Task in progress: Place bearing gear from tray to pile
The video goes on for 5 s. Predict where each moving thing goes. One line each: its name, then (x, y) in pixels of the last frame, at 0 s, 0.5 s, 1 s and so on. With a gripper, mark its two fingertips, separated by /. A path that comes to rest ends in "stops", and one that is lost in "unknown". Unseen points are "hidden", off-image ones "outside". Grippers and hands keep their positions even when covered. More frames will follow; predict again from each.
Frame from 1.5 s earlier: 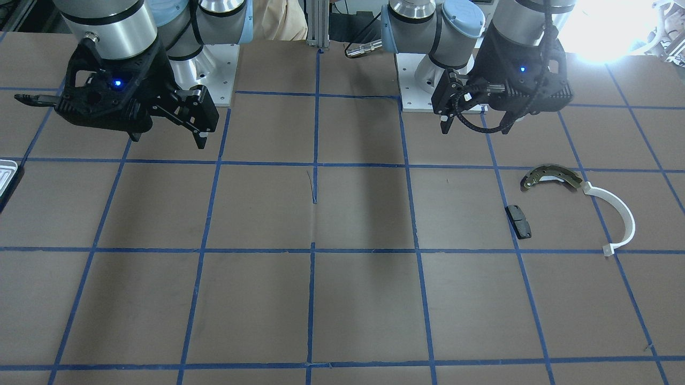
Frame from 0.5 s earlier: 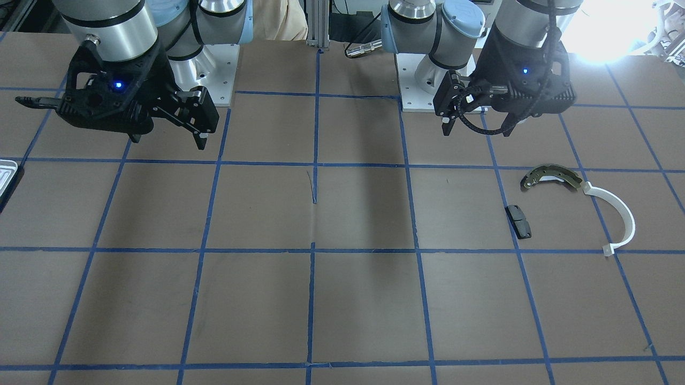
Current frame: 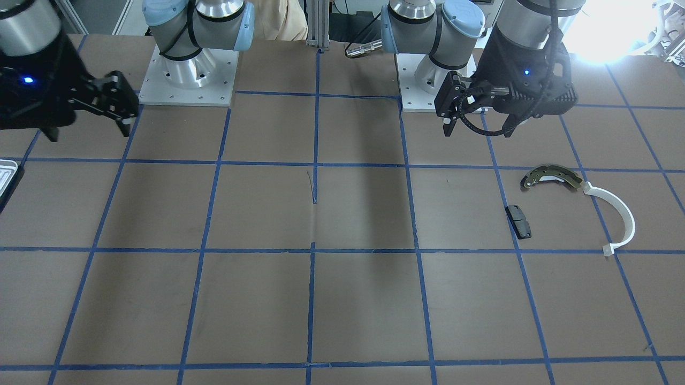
robot's right gripper: (123, 131)/(57, 136) outside outside outside outside outside (1, 182)/outside (1, 183)/outside outside outside (75, 178)/(66, 186)

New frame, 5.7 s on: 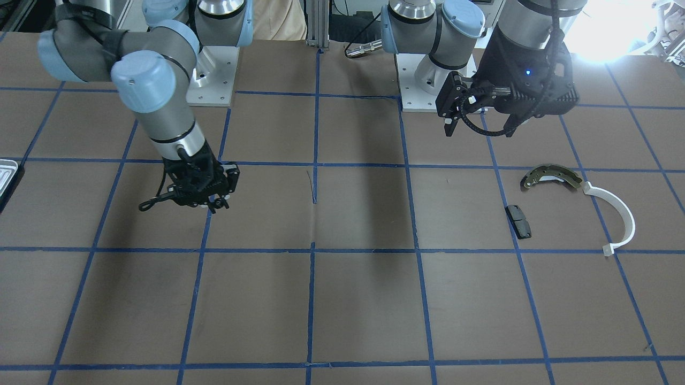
robot's left gripper: (503, 134)/(449, 133) (503, 134)/(449, 133) (503, 134)/(449, 133) (502, 134)/(448, 133) (481, 141)/(427, 140) (403, 188)/(355, 189) (355, 214)/(313, 216) (346, 230)/(308, 233) (344, 235)/(310, 238) (335, 238)/(319, 240) (333, 242)/(324, 243)
robot's right gripper: (225, 204)/(214, 208) (307, 224)/(297, 226) (332, 233)/(311, 234) (301, 226)/(259, 231) (159, 193)/(106, 197) (14, 171)/outside outside outside outside outside outside

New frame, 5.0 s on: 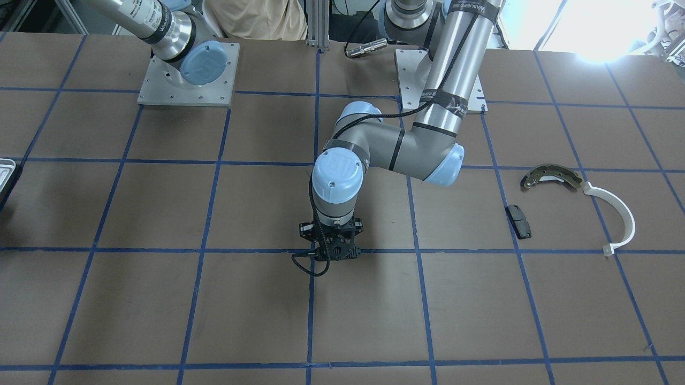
robot's left gripper: (335, 243)/(325, 244) (405, 254)/(395, 254) (508, 235)/(497, 234) (563, 222)/(554, 220) (572, 224)/(548, 219) (579, 227)/(538, 219) (529, 228)/(487, 221) (446, 221)/(405, 220) (357, 222)/(318, 220) (340, 225)/(303, 225) (339, 231)/(303, 233)
robot's right gripper: outside outside (43, 167)/(32, 167) (176, 184)/(166, 180) (281, 218)/(272, 214) (316, 227)/(307, 223) (319, 236)/(290, 224) (242, 201)/(193, 191) (200, 143)/(143, 141) (195, 154)/(136, 154) (193, 150)/(133, 149)

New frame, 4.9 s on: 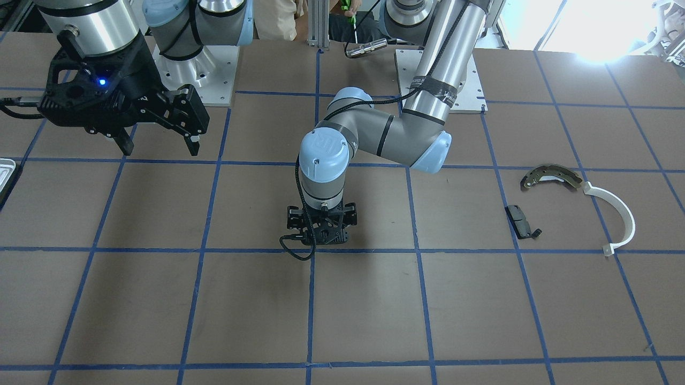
robot's left gripper: (339, 230)/(303, 232) (332, 234)/(306, 236) (324, 240)/(315, 240) (387, 251)/(377, 251) (506, 241)/(496, 240) (568, 224)/(559, 222) (566, 228)/(558, 225) (562, 230)/(553, 228) (559, 232)/(550, 229) (580, 230)/(546, 221) (556, 214)/(514, 206)
robot's right gripper: (193, 151)/(133, 151) (197, 142)/(138, 141) (201, 135)/(144, 135) stops

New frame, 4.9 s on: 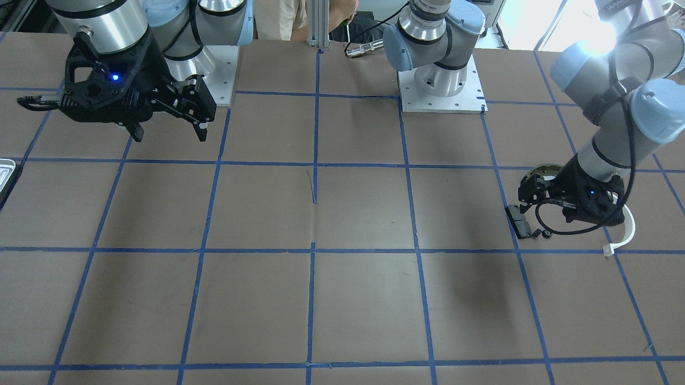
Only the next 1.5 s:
robot's left gripper: (565, 220)/(523, 211) (520, 171)/(473, 169) (484, 130)/(431, 129) (491, 121)/(438, 119)

